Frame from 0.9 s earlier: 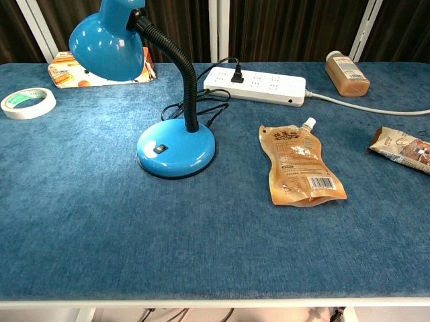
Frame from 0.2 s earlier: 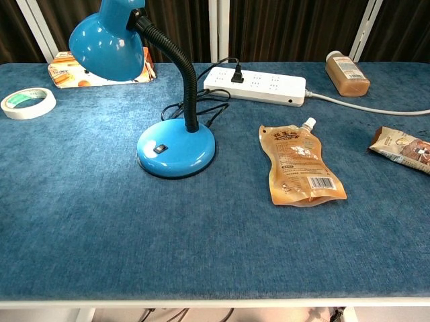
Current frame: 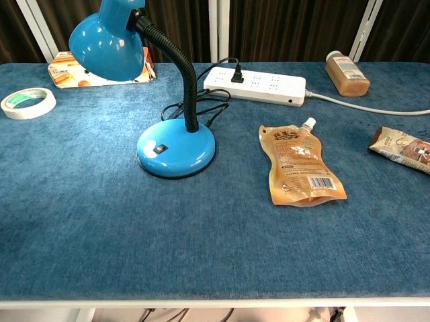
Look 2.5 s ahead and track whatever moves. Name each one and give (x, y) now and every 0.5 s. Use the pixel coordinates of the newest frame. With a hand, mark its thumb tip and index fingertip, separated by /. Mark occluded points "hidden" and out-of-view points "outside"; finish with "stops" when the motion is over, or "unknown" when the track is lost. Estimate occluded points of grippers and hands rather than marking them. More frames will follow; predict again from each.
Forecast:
five-fingered robot hand: outside (74, 176)/(122, 127) (117, 177)/(159, 141) (120, 179)/(161, 144) (122, 180)/(165, 145) (122, 174)/(163, 141)

